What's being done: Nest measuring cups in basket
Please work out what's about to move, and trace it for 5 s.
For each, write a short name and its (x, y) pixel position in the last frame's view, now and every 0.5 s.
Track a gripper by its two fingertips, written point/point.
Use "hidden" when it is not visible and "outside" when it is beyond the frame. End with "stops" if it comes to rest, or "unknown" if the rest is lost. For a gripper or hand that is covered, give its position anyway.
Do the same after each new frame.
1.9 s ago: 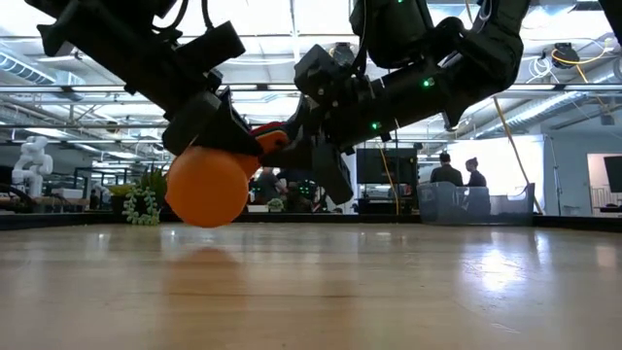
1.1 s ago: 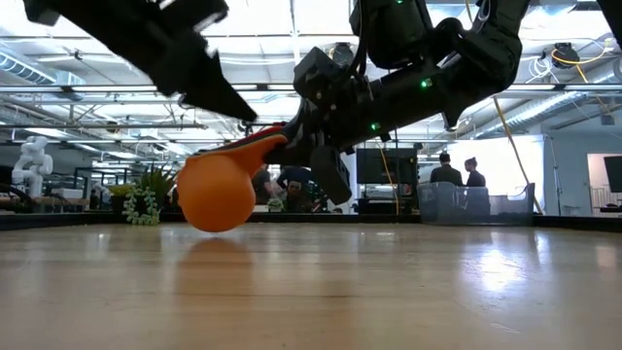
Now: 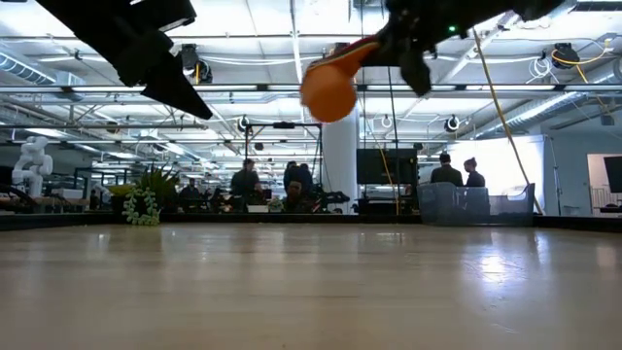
orange nested stack of measuring cups: (332, 85) (414, 106) (434, 145) (448, 157) (449, 173) (437, 181) (424, 188) (416, 193) (414, 193) (409, 186) (410, 186)
translucent plastic basket: (475, 204) (475, 204) (475, 204) (475, 204) (475, 204) (463, 205) (451, 205) (443, 205) (440, 205) stops
robot's left gripper: (207, 114)/(211, 118) (276, 99)/(284, 100) (312, 130)/(319, 131) (314, 131)/(321, 132) (315, 134)/(321, 135) (310, 145)/(314, 147) (309, 146)/(314, 148) (311, 143)/(315, 146) stops
robot's right gripper: (360, 58)/(361, 52) (436, 75)/(436, 68) (453, 115)/(452, 109) (463, 128)/(462, 121) (464, 142)/(463, 136) (468, 155)/(466, 149) (453, 168)/(452, 162) (439, 164)/(437, 158) (432, 162)/(429, 155) (432, 165)/(430, 159) (427, 157)/(424, 151)

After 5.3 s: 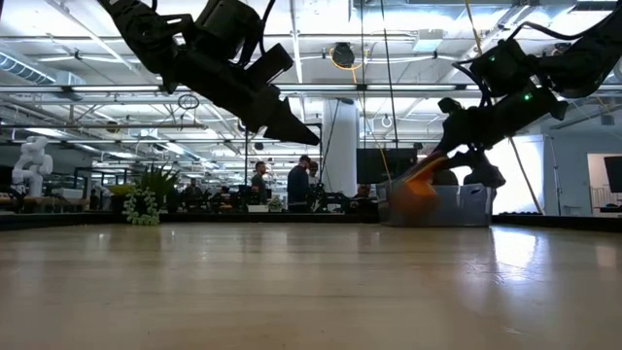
orange nested stack of measuring cups: (414, 192) (416, 194) (419, 195) (422, 195) (429, 197) (434, 198) stops
robot's right gripper: (433, 166)/(430, 160) (436, 172)/(431, 161) (438, 178)/(431, 162) (442, 181)/(436, 166) (445, 184)/(441, 169) (445, 184)/(442, 171) (444, 182)/(444, 172) (436, 153)/(442, 149) (412, 154)/(423, 155) (418, 160)/(431, 166) (418, 165)/(430, 171)

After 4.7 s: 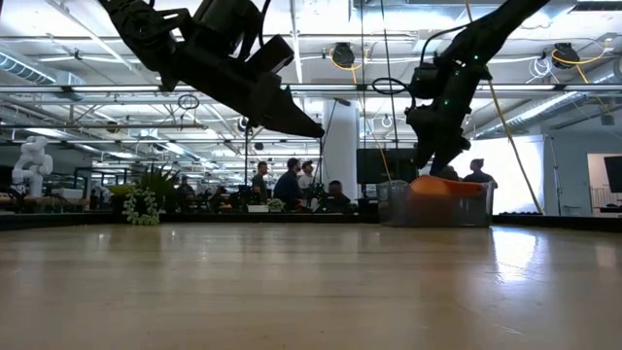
robot's left gripper: (318, 134)/(322, 135) (319, 133)/(323, 133) (319, 133)/(323, 134) (319, 133)/(322, 134) (319, 133)/(322, 134) (310, 121)/(317, 119) (297, 100)/(300, 97) (288, 110)/(288, 110) (277, 123)/(277, 123) (240, 129)/(240, 129) (207, 123)/(207, 123)
robot's right gripper: (419, 164)/(432, 170) (419, 169)/(432, 175) (421, 168)/(432, 176) (416, 165)/(425, 174) (408, 145)/(416, 154) (387, 76)/(388, 89) (406, 49)/(400, 60) (427, 108)/(426, 108) (439, 103)/(439, 103) (447, 106)/(447, 106) (450, 103)/(450, 103)

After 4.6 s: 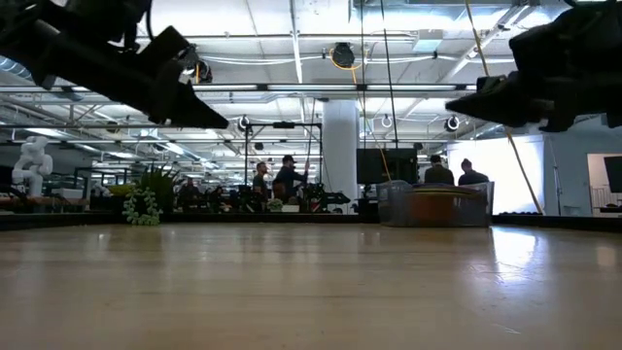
robot's left gripper: (230, 126)/(230, 126) (204, 123)/(204, 123) (201, 120)/(201, 120) (189, 114)/(189, 114) (184, 101)/(184, 101) (181, 103)/(181, 103) (181, 108)/(181, 107) (181, 106)/(181, 106) (181, 104)/(181, 103) (181, 101)/(181, 101) (175, 91)/(175, 91)
robot's right gripper: (449, 108)/(449, 108) (451, 100)/(451, 100) (451, 89)/(451, 89) (454, 87)/(454, 87) (457, 82)/(457, 82) (459, 104)/(459, 104) (472, 97)/(472, 97) (489, 58)/(489, 58) (512, 51)/(512, 51) (495, 98)/(495, 98) (493, 84)/(493, 84)

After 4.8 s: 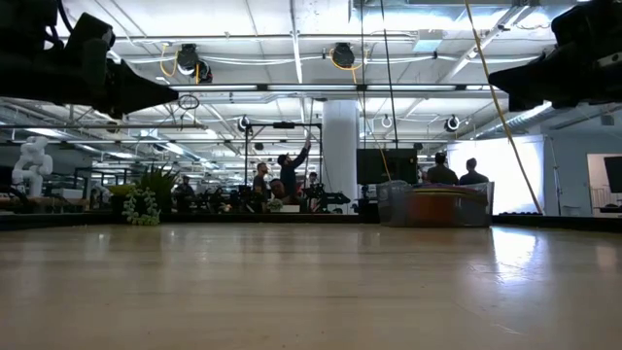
robot's left gripper: (179, 96)/(179, 95) (168, 82)/(168, 81) (156, 78)/(155, 77) (153, 89)/(152, 89) (152, 96)/(150, 96) stops

